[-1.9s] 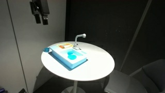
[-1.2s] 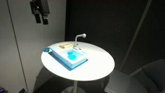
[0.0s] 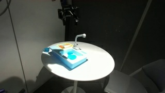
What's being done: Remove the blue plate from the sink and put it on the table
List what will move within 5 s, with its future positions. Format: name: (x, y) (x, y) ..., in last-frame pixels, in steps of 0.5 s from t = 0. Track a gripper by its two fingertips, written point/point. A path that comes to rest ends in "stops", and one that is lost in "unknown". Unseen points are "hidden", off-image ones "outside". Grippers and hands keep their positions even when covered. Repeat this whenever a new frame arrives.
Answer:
gripper: (76, 26)/(65, 26) (79, 31)/(68, 31) (78, 36)/(68, 35) (78, 43)/(69, 41) (77, 43)/(68, 42) (76, 44)/(67, 42) (76, 44)/(67, 43) (75, 46)/(67, 45) (74, 51)/(66, 50) (73, 54)/(65, 53) (73, 55)/(65, 53)

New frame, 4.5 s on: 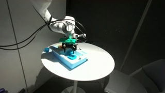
blue plate: (72, 57) (72, 57) (72, 57) (72, 57) (72, 57) (72, 57) (73, 56) (74, 56) (75, 56) (76, 56) (77, 55)
gripper: (73, 54)/(65, 53) (73, 55)/(65, 53) (75, 56)/(67, 55) (77, 56)/(69, 55) (74, 55)/(66, 55) (74, 57)/(66, 57) (78, 56)/(70, 57) (78, 55)/(71, 56) (80, 54)/(72, 56) (82, 54)/(74, 56) (81, 55)/(76, 56)

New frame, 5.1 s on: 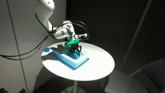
blue plate: (77, 55) (76, 55) (75, 54) (73, 54) (70, 53) (67, 52) (65, 50) (63, 48) (62, 45) (62, 44) (66, 46)
gripper: (80, 55)/(76, 56) (79, 56)/(78, 56) (78, 55)/(77, 55) (75, 53)/(74, 54) (72, 53)/(71, 53) (68, 52)/(68, 52) (66, 52)/(66, 52) (63, 48)/(62, 48) (61, 45)/(61, 45) (62, 45)/(62, 45) (66, 48)/(66, 47)

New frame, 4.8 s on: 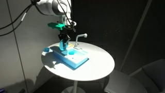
blue plate: (64, 45) (69, 48) (74, 50) (78, 52) (81, 53) (85, 52) (88, 53) (91, 55) (94, 57) stops
gripper: (64, 47)/(64, 47) (69, 50)/(68, 49) (74, 53)/(74, 53) (78, 54)/(78, 54) (81, 56)/(81, 56) (86, 55)/(85, 55) (88, 55)/(88, 54) (91, 58)/(91, 57) (94, 60)/(94, 59) (94, 60)/(94, 60) (93, 59)/(93, 59)

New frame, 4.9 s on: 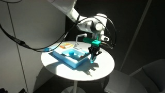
blue plate: (93, 58) (94, 58) (94, 60) (95, 68) (95, 72) stops
gripper: (93, 59)/(93, 59) (93, 60)/(93, 60) (94, 61)/(94, 61) (97, 62)/(92, 60) (98, 62)/(90, 58) (93, 57)/(85, 54) (86, 54)/(79, 51) (78, 52)/(71, 50) (68, 51)/(62, 48) (60, 52)/(54, 49) (55, 52)/(49, 49)

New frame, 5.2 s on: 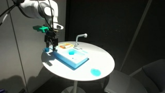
gripper: (54, 51)/(48, 48) (53, 48)/(47, 45) (52, 44)/(46, 41) (53, 40)/(47, 37) (51, 43)/(44, 38) (52, 44)/(44, 40) (58, 45)/(49, 42) (64, 45)/(53, 43) (64, 46)/(56, 43) (62, 47)/(55, 43) (61, 47)/(54, 43)

